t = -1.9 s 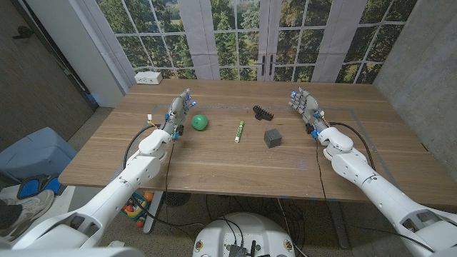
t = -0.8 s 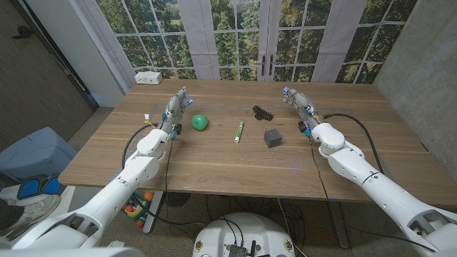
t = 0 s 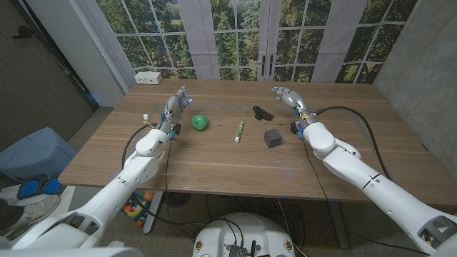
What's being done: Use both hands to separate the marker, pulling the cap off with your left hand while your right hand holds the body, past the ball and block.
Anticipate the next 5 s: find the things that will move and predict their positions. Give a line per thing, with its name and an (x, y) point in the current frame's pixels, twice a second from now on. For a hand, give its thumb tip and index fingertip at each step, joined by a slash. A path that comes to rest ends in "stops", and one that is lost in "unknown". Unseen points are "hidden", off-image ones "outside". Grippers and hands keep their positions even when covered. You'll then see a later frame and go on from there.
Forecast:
right hand: (276, 99)/(272, 89) (269, 95)/(268, 89) (262, 98)/(264, 91) (257, 102)/(260, 94) (252, 107)/(256, 98) (245, 112)/(252, 102) (240, 117)/(248, 106) (238, 122)/(247, 111) (236, 126)/(246, 114) (236, 128)/(245, 118) (236, 132)/(244, 122)

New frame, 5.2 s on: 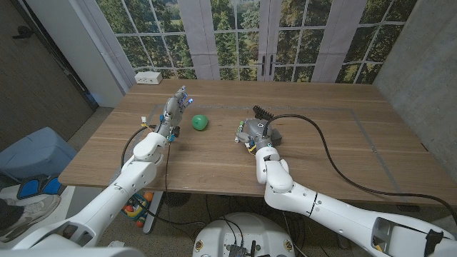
white and green marker body: (239, 132) (240, 132) (241, 132) (242, 132) (244, 131) (246, 130) (246, 129) (244, 124) (244, 118) (243, 114) (241, 111)
green marker cap: (242, 124) (241, 123) (239, 123) (238, 123) (238, 124) (238, 124) (237, 123) (235, 117) (234, 110) (233, 107) (230, 104)
left hand: (191, 100)/(184, 86) (191, 100)/(184, 86) (191, 100)/(184, 86) (192, 100)/(184, 86) (192, 99)/(185, 85) (192, 99)/(185, 85) (193, 99)/(186, 85) (195, 99)/(190, 86) (198, 99)/(196, 86) (200, 99)/(200, 87) (204, 99)/(205, 89)
right hand: (236, 133)/(243, 124) (237, 136)/(243, 128) (238, 138)/(243, 131) (240, 138)/(244, 132) (243, 137)/(247, 131) (245, 135)/(249, 130) (246, 133)/(249, 128) (245, 128)/(248, 122) (245, 122)/(248, 116) (244, 118)/(246, 112) (243, 116)/(244, 109)

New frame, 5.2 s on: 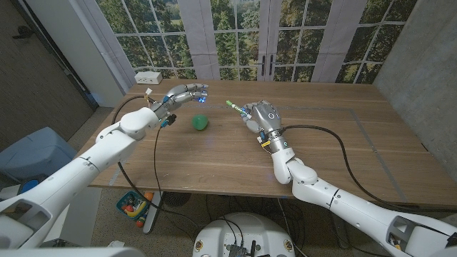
white and green marker body: (240, 110) (237, 109) (235, 106) stops
green marker cap: (229, 103) (226, 101) (224, 99) (223, 99) (222, 99) (222, 100) (220, 99) (215, 96) (210, 94) (204, 91) (201, 90)
left hand: (205, 99)/(207, 90) (209, 99)/(212, 91) (214, 101)/(217, 94) (218, 102)/(220, 95) (221, 103)/(223, 97) (220, 104)/(223, 98) (217, 102)/(220, 97) (212, 99)/(216, 94) (207, 96)/(211, 92) (201, 94)/(205, 90) (198, 93)/(202, 89)

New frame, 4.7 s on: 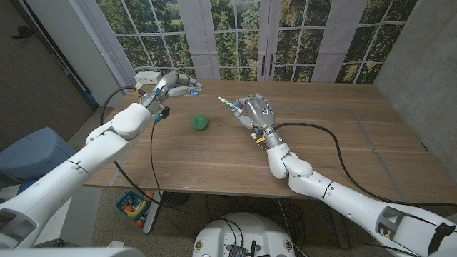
white and green marker body: (230, 105) (233, 105) (237, 107) (240, 108) (241, 113) (241, 119) (241, 122) (242, 125) (242, 128) (243, 130) (244, 132)
green marker cap: (201, 90) (201, 90) (203, 94) (206, 98) (208, 104) (209, 109) (211, 114) (213, 119) (214, 123) (215, 128) (216, 132)
left hand: (198, 93)/(202, 89) (198, 93)/(201, 89) (201, 96)/(205, 92) (204, 99)/(208, 96) (207, 105)/(209, 101) (208, 111)/(211, 106) (210, 116)/(212, 111) (212, 120)/(214, 115) (213, 125)/(216, 120) (214, 129)/(217, 125) (215, 134)/(218, 129)
right hand: (233, 111)/(236, 104) (236, 111)/(239, 104) (239, 112)/(242, 106) (242, 113)/(245, 107) (243, 118)/(246, 111) (243, 124)/(246, 118) (243, 127)/(246, 121) (244, 130)/(247, 124) (245, 133)/(248, 127) (246, 135)/(249, 129) (247, 137)/(249, 130)

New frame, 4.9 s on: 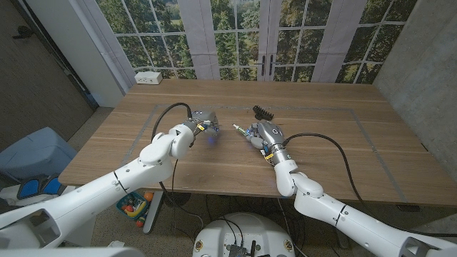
left hand: (215, 133)/(218, 128) (216, 137)/(217, 131) (216, 139)/(218, 131) (220, 140)/(220, 125) (224, 129)/(221, 112) (225, 120)/(220, 102) (223, 111)/(216, 95) (221, 103)/(212, 88) (213, 94)/(208, 84) (205, 95)/(203, 81) (202, 94)/(197, 79)
right hand: (246, 137)/(249, 130) (247, 139)/(249, 132) (243, 140)/(246, 131) (239, 139)/(246, 124) (240, 132)/(245, 122) (244, 124)/(247, 118) (249, 116)/(250, 110) (253, 109)/(254, 103) (263, 106)/(261, 97) (271, 106)/(271, 94) (276, 106)/(279, 93)

